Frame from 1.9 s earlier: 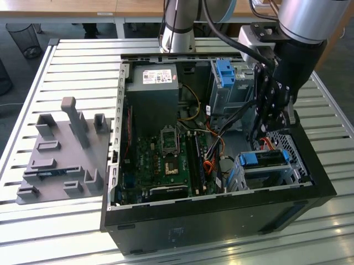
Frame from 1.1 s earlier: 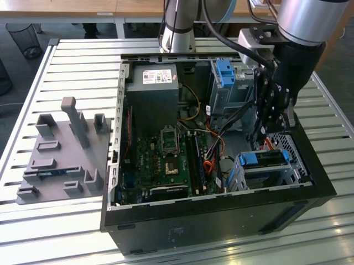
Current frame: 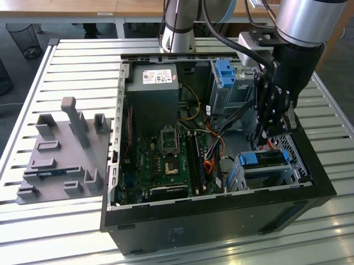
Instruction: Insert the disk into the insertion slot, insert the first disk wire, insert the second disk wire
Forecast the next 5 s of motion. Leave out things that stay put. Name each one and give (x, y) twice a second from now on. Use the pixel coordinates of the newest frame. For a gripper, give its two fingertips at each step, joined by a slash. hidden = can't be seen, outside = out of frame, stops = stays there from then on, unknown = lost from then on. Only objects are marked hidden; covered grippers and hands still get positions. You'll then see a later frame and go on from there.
black disk cable connector: (257, 142) (257, 142) (257, 142) (257, 142) (257, 141) (258, 142) (261, 145) (262, 148) (262, 150) stops
black robot gripper: (256, 140)/(258, 144) (256, 140)/(258, 145) (257, 140)/(258, 145) (257, 140)/(258, 145) (257, 139)/(259, 144) (258, 139)/(259, 144) (260, 144)/(261, 148) (261, 146)/(262, 151) (261, 148)/(262, 153) stops

